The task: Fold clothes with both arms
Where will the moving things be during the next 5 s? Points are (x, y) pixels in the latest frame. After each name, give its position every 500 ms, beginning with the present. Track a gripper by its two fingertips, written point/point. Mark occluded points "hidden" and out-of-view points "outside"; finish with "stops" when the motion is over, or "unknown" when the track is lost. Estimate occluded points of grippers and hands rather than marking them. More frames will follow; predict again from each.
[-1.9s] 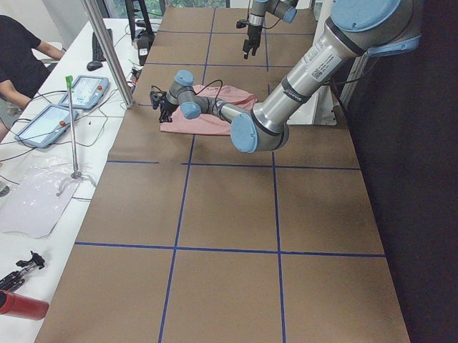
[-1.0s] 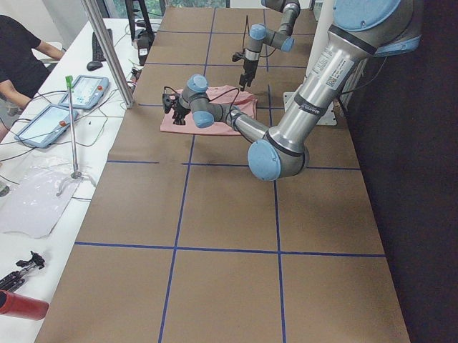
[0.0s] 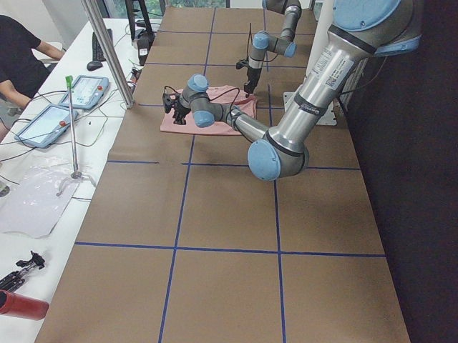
pink shirt: (210, 111) (210, 111) (211, 110) (211, 109) (211, 109) (211, 109) (212, 109) (215, 107) (219, 105) (218, 105) (212, 107)
robot's left gripper: (175, 123)/(174, 118) (176, 122)/(175, 117) (200, 111)/(199, 105) (232, 123)/(228, 116) (248, 129)/(243, 122) (254, 132)/(249, 126) (257, 134)/(252, 127) (256, 131)/(255, 131) (259, 120)/(259, 120) (262, 100)/(262, 100) (227, 100)/(227, 100)
robot's right gripper: (247, 98)/(251, 95) (248, 96)/(249, 96) (249, 93)/(249, 93) (249, 90)/(249, 90) (249, 90)/(249, 90) (249, 90)/(249, 90) (249, 90)/(249, 89) (249, 90)/(249, 90) (252, 85)/(252, 85) (254, 71)/(254, 71) (223, 69)/(223, 69)

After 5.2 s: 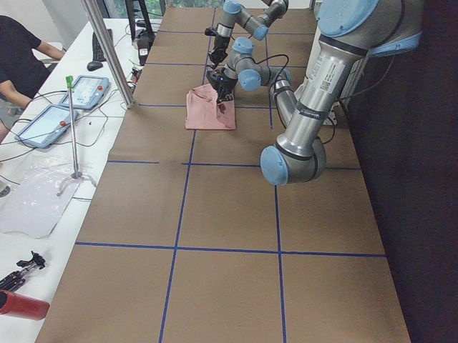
robot's left gripper: (219, 103)/(219, 102) (212, 104)/(212, 104) (197, 110)/(197, 110) (176, 126)/(175, 120) (170, 132)/(171, 125) (164, 156)/(167, 148) (150, 192)/(157, 183) (167, 214)/(173, 202) (194, 245)/(201, 221) (206, 257)/(213, 230) (203, 255)/(210, 228)
robot's right gripper: (215, 70)/(215, 70) (207, 71)/(207, 71) (199, 80)/(199, 80) (180, 80)/(186, 78) (178, 59)/(186, 55) (184, 27)/(188, 23) (197, 5)/outside (212, 0)/outside outside (227, 2)/outside (228, 3)/outside

